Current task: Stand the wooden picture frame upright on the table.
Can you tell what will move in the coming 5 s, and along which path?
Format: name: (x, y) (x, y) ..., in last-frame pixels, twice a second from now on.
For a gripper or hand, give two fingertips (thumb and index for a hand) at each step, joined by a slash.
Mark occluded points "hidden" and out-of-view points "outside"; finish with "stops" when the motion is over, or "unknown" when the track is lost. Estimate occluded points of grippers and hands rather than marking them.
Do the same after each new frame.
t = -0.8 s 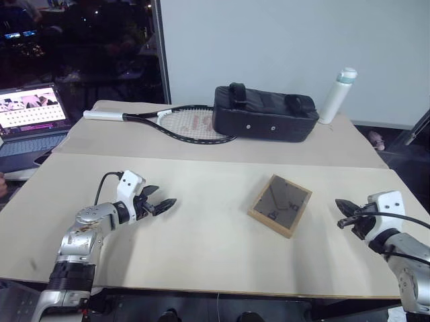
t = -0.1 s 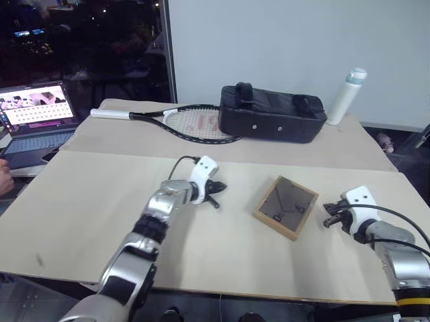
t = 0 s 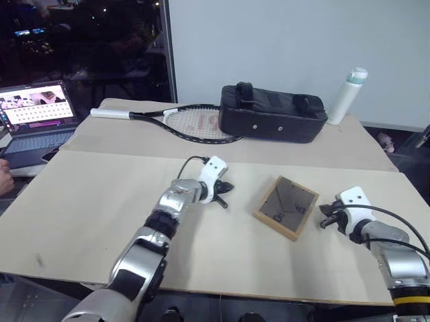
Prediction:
wooden picture frame: (286, 208) (262, 211) (240, 215) (239, 216) (241, 216) (243, 216) (244, 203) (245, 190) (248, 181) (244, 184) (241, 187)
left gripper: (234, 187)/(231, 185) (226, 203)/(223, 201) (216, 217)/(214, 215) (193, 233)/(189, 232) (222, 230)/(216, 231) (250, 227)/(243, 229) (245, 216)/(239, 220) (240, 206)/(235, 210) (239, 198)/(234, 203) (235, 198)/(231, 203) (232, 197)/(228, 203)
right gripper: (319, 207)/(321, 205) (289, 212)/(291, 210) (262, 217)/(264, 216) (268, 216)/(271, 215) (267, 221)/(269, 220) (265, 227)/(267, 225) (256, 214)/(262, 207) (247, 201)/(257, 190) (241, 194)/(259, 180) (254, 184)/(261, 189) (267, 174)/(263, 199)

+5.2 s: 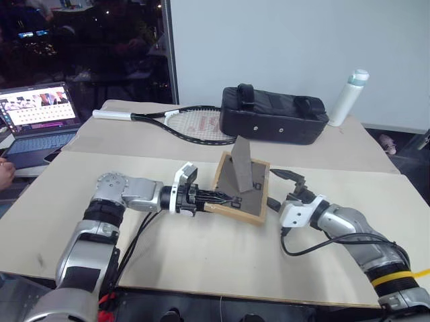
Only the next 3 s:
wooden picture frame: (240, 188) (243, 195) (244, 192) (240, 192) (245, 187) (249, 183) (251, 181)
left gripper: (232, 199)/(228, 204) (236, 204)/(232, 207) (237, 202)/(233, 205) (222, 202)/(213, 206) (210, 207)/(199, 201) (198, 213)/(185, 197) (193, 215)/(179, 196)
right gripper: (270, 170)/(263, 199) (267, 175)/(265, 191) (265, 172)/(265, 190) (259, 180)/(259, 192) (255, 191)/(257, 196) (252, 202)/(255, 201) (249, 207)/(253, 203)
person's hand: (7, 160)/(13, 164) (7, 160)/(13, 165) (7, 161)/(13, 166) (6, 163)/(12, 169) (9, 165)/(15, 171) (11, 166)/(19, 172) (11, 170)/(19, 177)

